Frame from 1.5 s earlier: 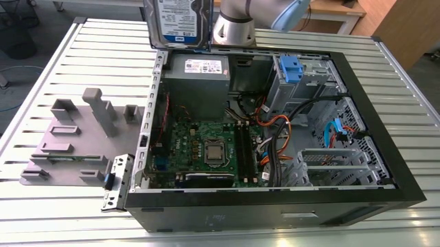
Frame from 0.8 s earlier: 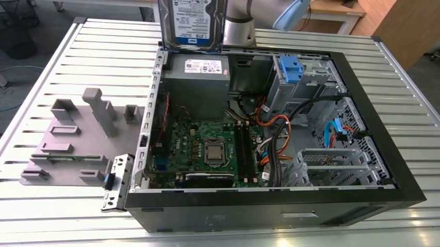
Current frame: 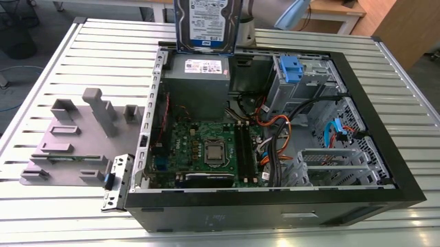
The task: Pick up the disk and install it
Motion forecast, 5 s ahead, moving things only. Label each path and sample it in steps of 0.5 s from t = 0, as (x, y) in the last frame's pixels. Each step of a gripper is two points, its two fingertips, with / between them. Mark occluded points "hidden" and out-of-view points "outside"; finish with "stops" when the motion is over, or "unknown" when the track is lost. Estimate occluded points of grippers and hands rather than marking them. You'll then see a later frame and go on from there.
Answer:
hard disk in blue caddy: (208, 15) (216, 16) (224, 17) (232, 18) (240, 19) (244, 19) (244, 20) (244, 20) (245, 22) (245, 24) (246, 28)

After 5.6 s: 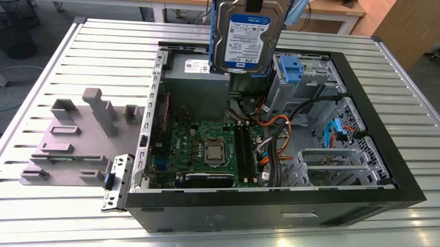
hard disk in blue caddy: (247, 33) (249, 37) (250, 41) (251, 46) (252, 50) (254, 55) (255, 60) (257, 66) (259, 72) (260, 79) (261, 86)
black robot gripper: (253, 10)/(252, 5) (254, 15)/(253, 9) (256, 20)/(255, 14) (257, 25)/(256, 18) (258, 30)/(257, 22) (260, 37)/(259, 29) (262, 42)/(260, 33) (263, 48)/(262, 39) (265, 55)/(264, 46) (267, 63)/(265, 54) (269, 71)/(267, 61)

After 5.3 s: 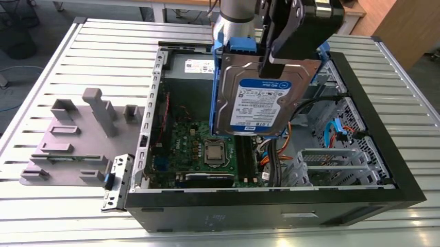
hard disk in blue caddy: (262, 90) (263, 94) (264, 97) (265, 100) (265, 100) (270, 101) (278, 101) (287, 101) (295, 102) (303, 102) (309, 103)
black robot gripper: (270, 75)/(268, 65) (271, 79)/(269, 69) (272, 83)/(270, 73) (273, 86)/(271, 75) (274, 86)/(271, 75) (279, 87)/(276, 76) (288, 87)/(285, 76) (299, 88)/(295, 77) (309, 89)/(304, 78) (317, 90)/(313, 79) (325, 90)/(320, 79)

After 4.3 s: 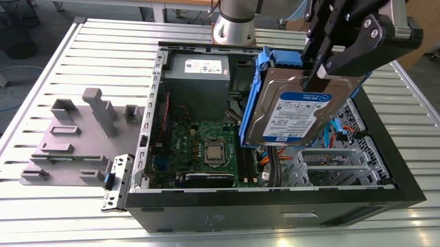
hard disk in blue caddy: (300, 102) (307, 103) (313, 103) (317, 104) (320, 107) (323, 109) (327, 111) (331, 114) (335, 116) (339, 118) (344, 120)
black robot gripper: (314, 89)/(310, 78) (322, 90)/(317, 79) (329, 91)/(324, 80) (333, 93)/(329, 82) (338, 95)/(333, 84) (341, 98)/(336, 87) (345, 101)/(340, 90) (350, 104)/(345, 93) (355, 107)/(350, 96) (360, 109)/(355, 98) (367, 111)/(361, 100)

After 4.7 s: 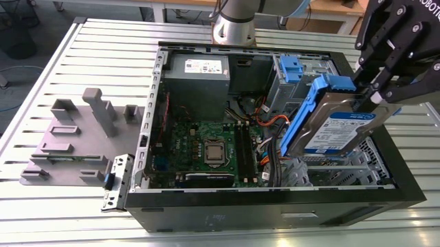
hard disk in blue caddy: (340, 119) (346, 121) (352, 122) (359, 123) (362, 125) (363, 126) stops
black robot gripper: (362, 110)/(357, 99) (370, 111)/(364, 101) (378, 112)/(371, 102) (385, 113)/(379, 103) (389, 115)/(382, 104) (391, 117)/(384, 106) stops

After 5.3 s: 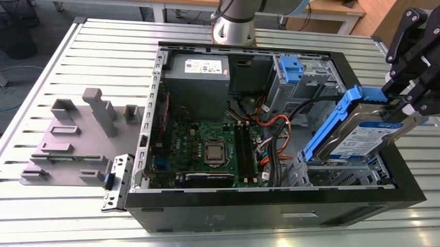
hard disk in blue caddy: (364, 129) (362, 130) (360, 132) (357, 135) (354, 138) (351, 141) (349, 145) (346, 147) (343, 150) (341, 153) (338, 156)
black robot gripper: (392, 120)/(385, 109) (390, 122)/(383, 111) (387, 124)/(380, 114) (383, 128)/(376, 117) (379, 131)/(372, 121) (375, 135)/(368, 125) (370, 139)/(364, 129) (367, 142)/(361, 132) (363, 145)/(357, 136) (359, 149)/(353, 139) (355, 152)/(350, 142)

